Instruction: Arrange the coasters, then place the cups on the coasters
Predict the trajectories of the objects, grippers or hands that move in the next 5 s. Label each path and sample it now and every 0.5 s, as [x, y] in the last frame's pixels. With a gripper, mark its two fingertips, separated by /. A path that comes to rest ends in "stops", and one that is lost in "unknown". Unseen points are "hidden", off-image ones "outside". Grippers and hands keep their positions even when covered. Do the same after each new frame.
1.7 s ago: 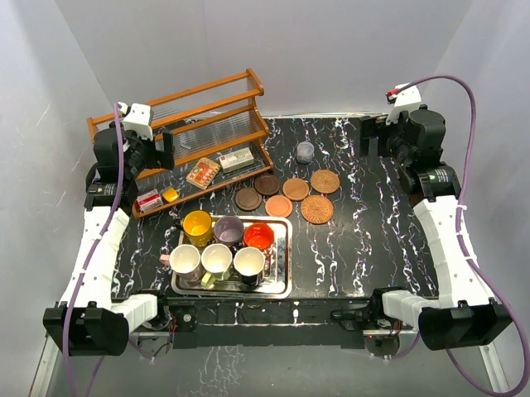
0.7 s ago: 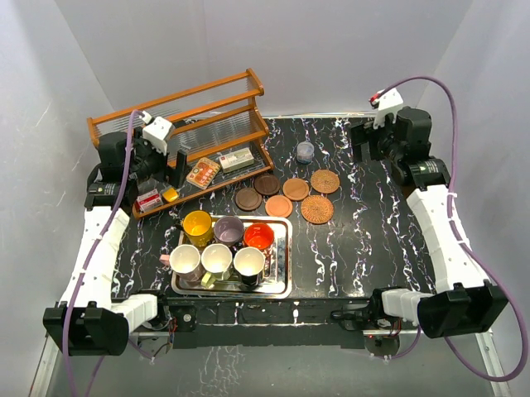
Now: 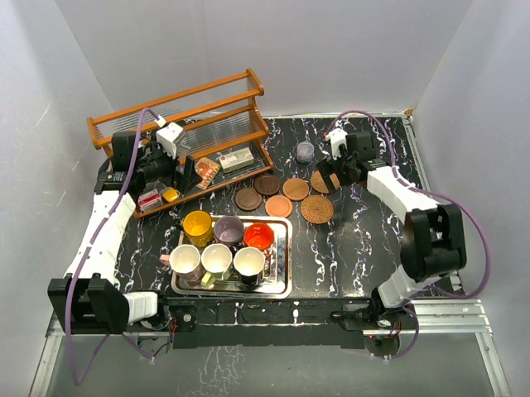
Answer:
smaller woven rattan coaster: [325, 181] [328, 177] [328, 173] [326, 168] [326, 168] hidden [326, 168] stops
larger woven rattan coaster: [316, 209] [316, 209] [316, 209] [316, 209] [316, 209] [322, 209] [336, 207] [345, 206] [351, 197] [359, 178] [356, 171]
robot's left gripper: [180, 163]/[202, 178] [190, 168]/[211, 183] [193, 169]/[213, 184] [193, 169]/[213, 184] [195, 169]/[215, 184] [196, 170]/[215, 185] [196, 170]/[215, 185] [189, 168]/[210, 182] stops
robot's right gripper: [328, 185]/[352, 171] [327, 184]/[350, 172] [330, 173]/[354, 163] [322, 173]/[344, 164] [323, 186]/[346, 173] [324, 205]/[346, 190] [356, 197]/[381, 186] [344, 194]/[368, 184] [350, 197]/[374, 186] [361, 173]/[386, 163] [357, 166]/[382, 158]

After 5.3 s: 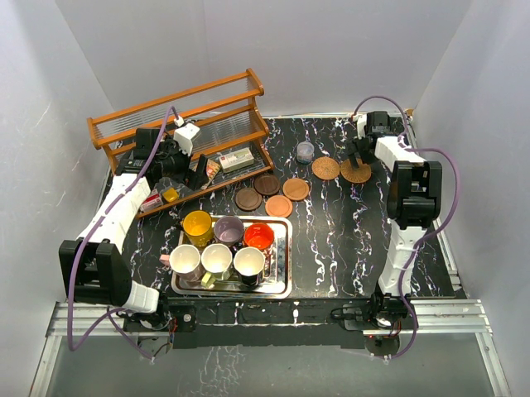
light wooden coaster: [296, 189] [296, 189] [296, 189] [306, 196] [317, 202] [345, 202] [359, 198] [359, 196] hidden hidden hidden
light wooden coaster: [278, 207] [278, 207] [278, 207] [278, 207] [278, 207] [277, 208] [277, 208] [277, 208] [277, 208] [277, 208] [298, 204]
robot's right gripper: [356, 166]/[381, 157] [312, 159]/[334, 145] [293, 187]/[312, 171] [298, 195]/[316, 178] [318, 201]/[338, 185] [360, 196]/[384, 185] [367, 189]/[392, 178] [359, 186]/[383, 176] [295, 191]/[313, 174] [280, 203]/[296, 185] [296, 198]/[313, 180]

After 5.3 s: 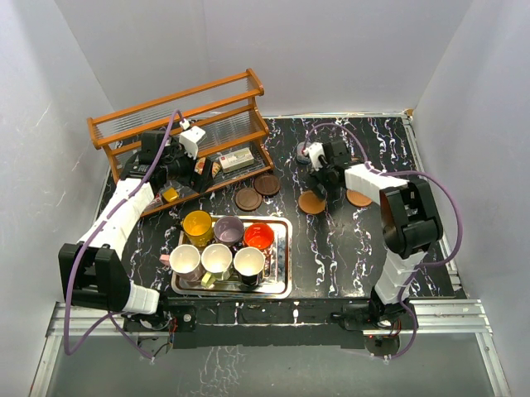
light wooden coaster: [312, 202] [327, 197] [332, 195] [332, 194] [332, 194] [328, 193] stops
dark wooden coaster: [267, 184] [267, 184] [267, 184] [267, 184] [267, 184] [267, 184] [267, 184] [267, 184] [266, 184] [271, 187] [289, 201]
robot's right gripper: [320, 195]/[339, 179] [338, 191]/[359, 176] [338, 187]/[359, 173] [327, 187]/[347, 174] [323, 187]/[344, 174] [320, 186]/[340, 173] [320, 188]/[341, 175] [298, 177]/[317, 162] [269, 185]/[285, 171] [274, 187]/[290, 171] [293, 204]/[308, 187]

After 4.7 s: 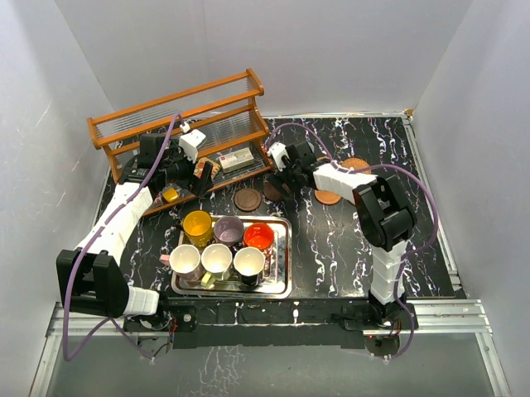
dark wooden coaster: [276, 189] [300, 210] [343, 225] [363, 228] [365, 227] stops
dark wooden coaster: [248, 199] [248, 199] [248, 199] [248, 199] [248, 199] [248, 199] [248, 199] [248, 199] [248, 199] [250, 200] [262, 202]
robot's left gripper: [192, 169]/[214, 185] [192, 168]/[214, 184] [193, 168]/[215, 184] [194, 168]/[215, 185] [193, 169]/[215, 185] [193, 169]/[215, 185] [201, 172]/[222, 189] [235, 178]/[250, 199] [240, 179]/[252, 201] [250, 181]/[259, 204] [263, 181]/[270, 206]
robot's right gripper: [282, 194]/[298, 178] [309, 212]/[325, 195] [354, 223]/[373, 208] [372, 221]/[393, 208] [368, 214]/[389, 202] [368, 209]/[388, 198] [345, 185]/[366, 175] [338, 188]/[359, 179] [343, 185]/[364, 176] stops

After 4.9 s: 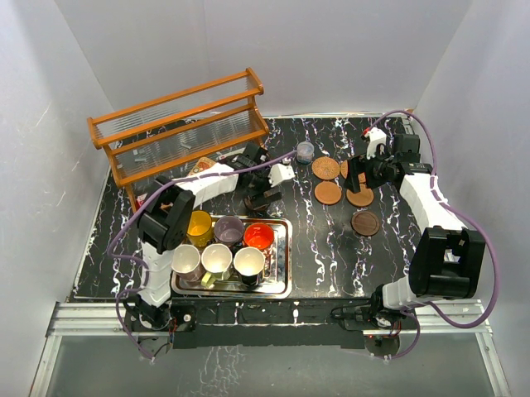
dark wooden coaster: [258, 201] [281, 204] [307, 218] [319, 227] [328, 227] [331, 224] stops
robot's left gripper: [258, 181]/[265, 206] [287, 182]/[292, 207] [311, 198]/[316, 224] [326, 205]/[331, 230] [333, 200]/[339, 226] [336, 196]/[342, 222] [334, 197]/[340, 222] [323, 193]/[329, 220] [278, 178]/[287, 207] [232, 176]/[248, 200] [193, 186]/[212, 203]
robot's right gripper: [345, 184]/[366, 176] [348, 183]/[371, 176] [371, 178]/[397, 176] [377, 177]/[404, 178] [377, 177]/[403, 178] [377, 177]/[403, 178] [375, 177]/[401, 177] [372, 177]/[398, 175] [341, 203]/[365, 190] [335, 196]/[357, 181] [332, 191]/[354, 177]

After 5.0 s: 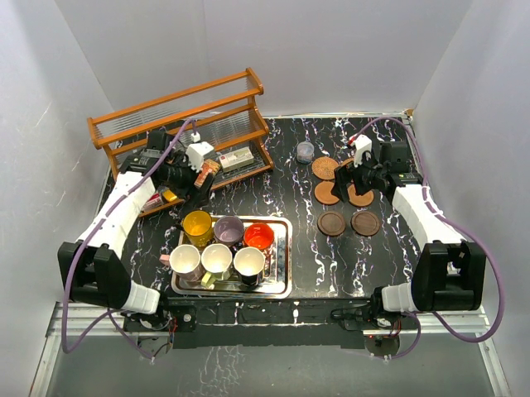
yellow mug: [198, 227] [198, 227] [198, 227] [198, 227] [198, 227] [196, 225] [194, 211] [209, 189] [249, 173] [284, 162] [301, 163]
robot's left gripper: [191, 187]/[210, 203] [189, 202]/[201, 217] [191, 205]/[198, 216] [195, 208]/[200, 217] [196, 215]/[199, 219] [191, 217]/[192, 218] [187, 203]/[188, 204] [193, 172]/[195, 174] [250, 155]/[252, 156] [276, 154]/[277, 155] [294, 153]/[296, 154]
robot's right gripper: [332, 191]/[354, 177] [332, 190]/[355, 177] [333, 191]/[356, 178] [333, 192]/[355, 179] [333, 192]/[355, 179] [333, 192]/[355, 179] [332, 192]/[355, 179] [324, 187]/[347, 173] [315, 160]/[339, 145] [314, 148]/[338, 138] [314, 159]/[334, 153]

